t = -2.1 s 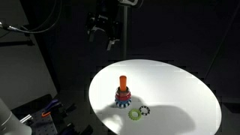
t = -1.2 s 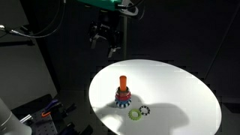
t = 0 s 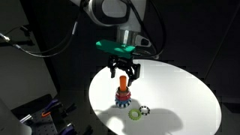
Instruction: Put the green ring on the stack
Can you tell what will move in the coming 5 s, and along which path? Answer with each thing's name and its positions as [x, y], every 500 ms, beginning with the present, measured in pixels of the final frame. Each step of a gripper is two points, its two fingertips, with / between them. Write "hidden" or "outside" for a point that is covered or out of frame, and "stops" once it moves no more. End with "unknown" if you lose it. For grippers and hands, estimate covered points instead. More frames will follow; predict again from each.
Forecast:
gripper: [128, 86]/[113, 78] [133, 96]/[119, 88] [136, 107]/[123, 97] [141, 114]/[129, 103] [146, 115]/[134, 103] [146, 116]/[134, 104] [144, 117]/[134, 105] [144, 117]/[134, 106] [144, 118]/[135, 106] [142, 117]/[134, 105] [141, 118]/[133, 106]

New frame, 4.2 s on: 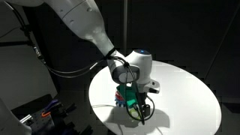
green ring: [135, 114] [134, 115] [134, 115] [134, 115] [136, 115] [140, 110] [143, 98] [141, 83] [136, 73] [130, 71] [125, 72]
gripper: [143, 118]/[134, 106] [142, 117]/[134, 105] [141, 118]/[133, 106] [140, 120]/[133, 109] [140, 120]/[134, 111] [146, 116]/[139, 107] [149, 103]/[141, 95] [148, 87]/[139, 81] [141, 76]/[133, 71] [135, 73]/[127, 69] [130, 74]/[122, 70]

